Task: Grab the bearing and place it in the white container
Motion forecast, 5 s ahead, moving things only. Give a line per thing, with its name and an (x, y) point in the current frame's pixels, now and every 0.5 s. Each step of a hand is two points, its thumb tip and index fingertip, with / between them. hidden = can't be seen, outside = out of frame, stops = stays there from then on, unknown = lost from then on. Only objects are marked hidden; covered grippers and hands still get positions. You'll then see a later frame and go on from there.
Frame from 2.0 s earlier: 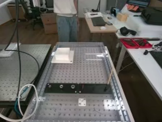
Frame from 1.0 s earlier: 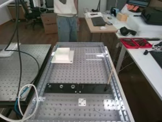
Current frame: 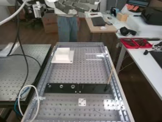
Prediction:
robot hand: (87, 6)/(98, 3) (86, 20)/(98, 15) (77, 41)/(89, 45) (75, 53)/(83, 65) (73, 76)/(74, 83) (72, 80)/(75, 88) (74, 82)/(79, 92) (75, 83)/(81, 95) (76, 85)/(82, 96) (76, 85)/(82, 97) (75, 86)/(82, 98)
human hand in black glove on the left: outside outside (72, 1)/(75, 3) (71, 8)/(74, 10) (71, 13)/(74, 15) (72, 15)/(75, 16) (72, 16)/(75, 18) (72, 17)/(76, 19) (72, 18)/(76, 20) stops

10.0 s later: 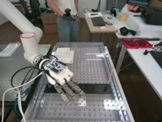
robot hand: (76, 86)/(85, 97) (77, 78)/(87, 89) (79, 58)/(89, 63) (75, 53)/(84, 56) (71, 48)/(79, 48) (69, 46)/(76, 46) (69, 48)/(76, 49) (68, 46)/(76, 49) (72, 41)/(81, 44) (78, 28)/(88, 29) (85, 16)/(96, 13)
human hand in black glove on the left: (73, 18)/(76, 21) (74, 13)/(77, 15) (71, 6)/(74, 7) (68, 7)/(72, 8) (66, 8)/(69, 9) (65, 9)/(68, 10) (65, 10)/(68, 11) (65, 8)/(69, 9) (68, 2)/(71, 3) outside outside
bare human hand on the right: (78, 24)/(79, 26) (78, 24)/(79, 27) (77, 24)/(78, 27) (74, 23)/(75, 26) (71, 22)/(72, 25) (68, 22)/(70, 24) (69, 21)/(70, 24) (72, 21)/(73, 24) (81, 18)/(83, 21) (84, 18)/(87, 20) (87, 18)/(91, 20)

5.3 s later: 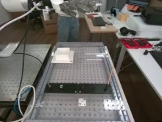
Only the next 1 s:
robot hand: (89, 9)/(101, 4) (88, 10)/(99, 9) (86, 10)/(96, 8)
bare human hand on the right: (89, 18)/(93, 20) outside (78, 25)/(79, 28)

